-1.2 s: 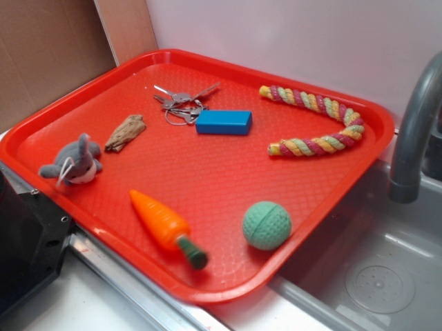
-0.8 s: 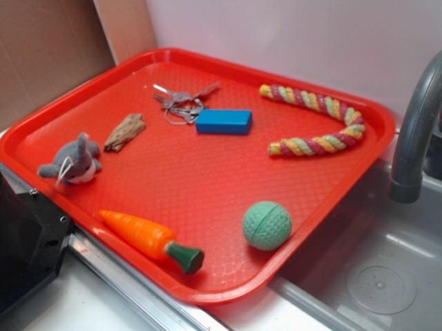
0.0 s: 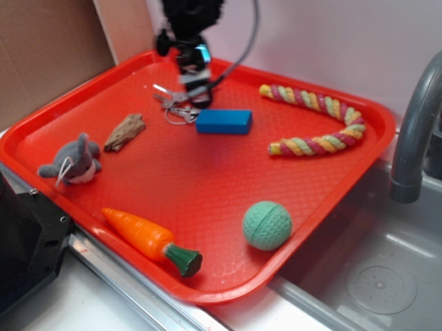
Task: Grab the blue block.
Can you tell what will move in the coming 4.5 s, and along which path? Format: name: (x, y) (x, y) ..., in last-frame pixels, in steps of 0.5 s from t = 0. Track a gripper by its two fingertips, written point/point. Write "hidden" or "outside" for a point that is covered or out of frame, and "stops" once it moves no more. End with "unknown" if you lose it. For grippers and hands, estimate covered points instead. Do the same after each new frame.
blue block: (224, 122) (224, 122) (224, 122) (224, 122) (224, 122) (223, 122) (218, 121) (221, 120) (221, 120) (208, 121)
robot's right gripper: (206, 73)/(209, 103) (235, 91)/(233, 119) (224, 85)/(219, 116) (236, 98)/(225, 129) (236, 99)/(225, 132) (236, 99)/(225, 132) (241, 113)/(231, 142) (251, 112)/(244, 141) (232, 115)/(225, 144) (227, 115)/(228, 137)

